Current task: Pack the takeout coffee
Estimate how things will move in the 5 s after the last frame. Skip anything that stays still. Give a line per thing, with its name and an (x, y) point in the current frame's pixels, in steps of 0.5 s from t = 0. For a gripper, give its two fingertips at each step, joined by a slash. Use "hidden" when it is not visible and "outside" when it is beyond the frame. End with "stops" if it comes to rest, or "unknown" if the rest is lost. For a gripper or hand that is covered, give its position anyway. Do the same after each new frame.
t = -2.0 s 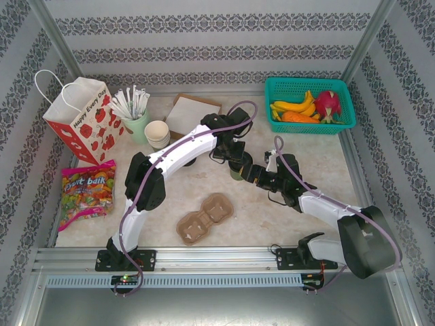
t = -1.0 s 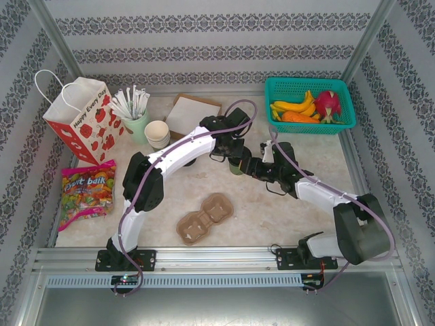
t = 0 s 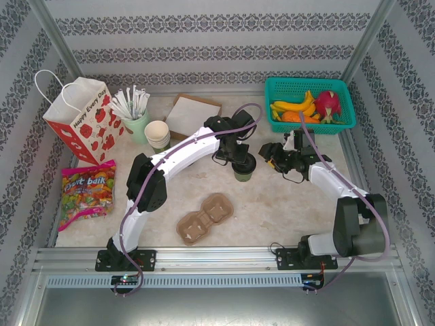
robot's left gripper: (236, 160)/(236, 160) (237, 161)/(237, 161) (237, 161)/(237, 161) (238, 161)/(238, 161) (237, 161)/(238, 161) (238, 161)/(238, 161) (238, 161)/(239, 161) (238, 161)/(241, 162) (241, 157)/(245, 157) (220, 151)/(231, 152) (199, 156)/(224, 153)
robot's right gripper: (259, 153)/(265, 160) (255, 157)/(260, 162) (255, 161)/(260, 167) (257, 156)/(267, 166) (248, 161)/(262, 171) (246, 167)/(257, 174) (246, 166)/(258, 174) (246, 166)/(258, 174) (247, 164)/(260, 172) (248, 157)/(263, 167) (249, 155)/(267, 164)

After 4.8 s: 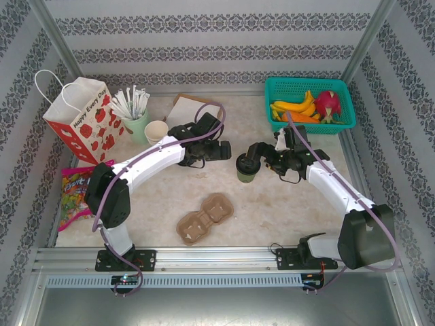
green coffee cup with black lid: (247, 168) (247, 168) (247, 168) (247, 168) (247, 168) (247, 168) (246, 167) (248, 166) (258, 159) (263, 145) (259, 134)
robot's left gripper: (203, 156)/(225, 154) (198, 159)/(222, 155) (204, 162)/(227, 158) (205, 163)/(228, 159) (205, 164)/(228, 160) (205, 167)/(228, 163) (203, 169)/(226, 165) (200, 162)/(223, 157) (194, 157)/(217, 151) (183, 151)/(206, 144) (177, 152)/(200, 144)
robot's right gripper: (249, 155)/(266, 165) (248, 155)/(268, 164) (243, 157)/(265, 163) (238, 159)/(259, 165) (238, 163)/(258, 167) (238, 162)/(256, 166) (237, 162)/(255, 165) (240, 160)/(257, 163) (253, 153)/(269, 158) (257, 137)/(272, 142) (251, 123)/(266, 129)

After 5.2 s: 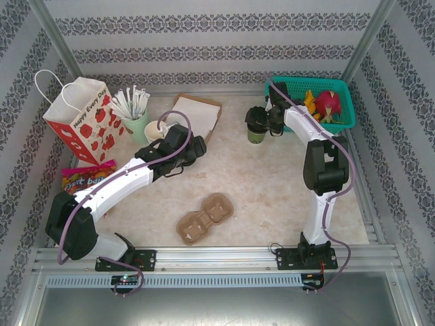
brown cardboard cup carrier: (205, 219) (205, 219) (205, 219) (205, 219) (205, 217) (220, 204) (239, 189) (245, 180) stops
robot's left gripper: (176, 153)/(199, 145) (189, 155)/(212, 156) (199, 173)/(217, 185) (209, 196)/(220, 209) (209, 201)/(213, 206) (221, 190)/(221, 190) (236, 170)/(237, 170) (237, 163)/(241, 163) (182, 142)/(208, 136) (65, 146)/(86, 121) (48, 143)/(58, 118)
robot's right gripper: (250, 122)/(267, 128) (252, 120)/(272, 127) (264, 122)/(286, 130) (281, 131)/(304, 140) (289, 129)/(314, 139) (296, 131)/(320, 143) (297, 132)/(321, 144) (292, 134)/(315, 145) (283, 137)/(305, 147) (270, 138)/(293, 146) (267, 138)/(290, 144)

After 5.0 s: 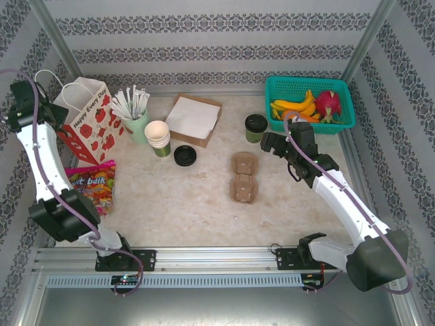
brown cardboard cup carrier: (245, 177) (245, 177) (245, 177) (245, 177) (245, 177) (245, 177) (245, 177) (247, 177) (260, 178) (272, 179) (265, 178)
white paper bag with red prints: (86, 120) (81, 120) (76, 119) (71, 119) (90, 164) (131, 174) (172, 175) (190, 178) (197, 175) (205, 171) (205, 170)
robot's left gripper: (48, 143)/(58, 118) (55, 133)/(60, 121) (53, 122)/(53, 121) (40, 111)/(40, 110) (59, 160)/(59, 160) (101, 180)/(101, 180) (142, 176)/(142, 176) (153, 167)/(154, 166) (156, 165)/(160, 163) (171, 163)/(175, 161) (173, 160)/(178, 158)
robot's right gripper: (267, 138)/(290, 144) (272, 138)/(296, 144) (273, 140)/(298, 146) (273, 142)/(297, 148) (268, 146)/(291, 152) (261, 150)/(284, 155) (247, 158)/(266, 170) (230, 170)/(247, 185) (239, 177)/(256, 193) (268, 175)/(286, 190) (252, 167)/(271, 177)

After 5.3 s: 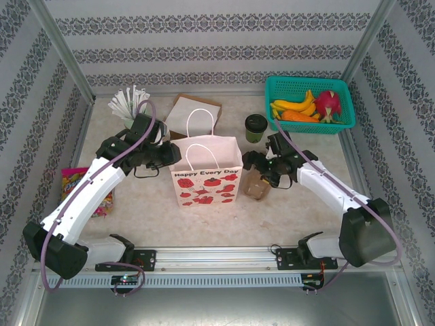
brown cardboard cup carrier: (261, 177) (258, 175) (256, 175) (257, 173) (259, 171) (272, 174) (277, 176) (281, 174) (292, 169) (291, 148) (250, 135)
robot's left gripper: (173, 159)/(179, 157) (174, 158)/(181, 157) (159, 158)/(181, 151) (152, 159)/(176, 152) (167, 162)/(188, 156) (177, 161)/(196, 156) (175, 159)/(194, 155) (170, 154)/(190, 154) (177, 135)/(197, 145) (199, 148)/(208, 165) (208, 160)/(210, 170)
robot's right gripper: (242, 166)/(261, 178) (256, 159)/(276, 158) (256, 185)/(264, 172) (256, 182)/(260, 171) (258, 175)/(261, 170) (270, 178)/(279, 175) (270, 178)/(283, 177) (275, 177)/(280, 176) (288, 168)/(294, 168) (292, 146)/(297, 148) (248, 133)/(251, 134)

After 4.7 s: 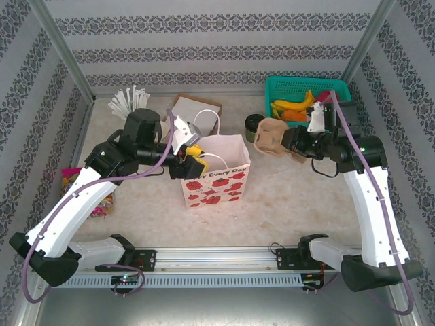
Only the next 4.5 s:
brown cardboard cup carrier: (285, 141) (233, 132) (224, 146) (224, 153) (227, 158) (227, 158) (228, 159) (229, 158) (231, 158) (231, 161)
white paper bag with red prints: (213, 170) (214, 171) (215, 172) (224, 173) (230, 171) (231, 172) (232, 174) (232, 176) stops
robot's left gripper: (205, 156)/(209, 167) (209, 161)/(211, 171) (209, 166)/(210, 178) (205, 166)/(205, 182) (172, 143)/(192, 148) (188, 155)/(202, 154) (190, 143)/(202, 150) (219, 149)/(222, 156) (211, 166)/(211, 167) (231, 180)/(231, 180)
robot's right gripper: (282, 141)/(287, 143) (231, 131)/(234, 133) (222, 145)/(225, 147) (227, 152)/(232, 154) (230, 158)/(235, 159) (232, 159)/(237, 159) (231, 157)/(236, 157) (231, 158)/(236, 158) (235, 157)/(240, 159) (236, 163)/(241, 164)

